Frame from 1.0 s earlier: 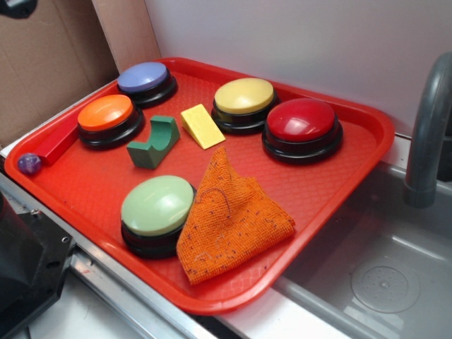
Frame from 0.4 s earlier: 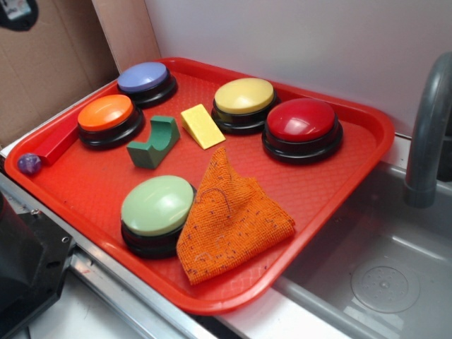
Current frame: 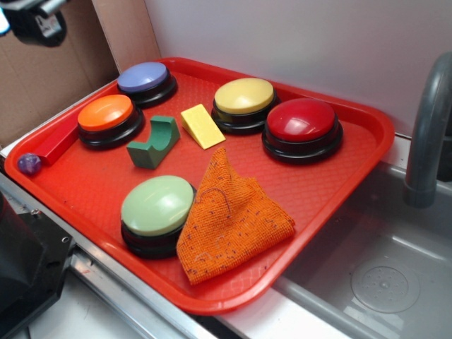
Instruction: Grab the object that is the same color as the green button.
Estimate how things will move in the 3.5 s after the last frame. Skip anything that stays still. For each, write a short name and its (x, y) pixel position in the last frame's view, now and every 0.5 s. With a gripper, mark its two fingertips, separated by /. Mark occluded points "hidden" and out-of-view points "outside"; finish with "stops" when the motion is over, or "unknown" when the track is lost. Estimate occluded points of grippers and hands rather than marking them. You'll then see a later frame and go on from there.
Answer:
green arch block: (153, 143) (153, 143) (153, 143) (153, 143) (153, 143) (149, 136) (126, 97) (100, 49)
robot's right gripper: (11, 38)/(55, 44) (55, 83)/(107, 86) (89, 121)/(139, 121) (118, 145)/(163, 143) (136, 161)/(181, 161) (140, 164)/(176, 165) (115, 121)/(151, 122) (77, 61)/(115, 60)

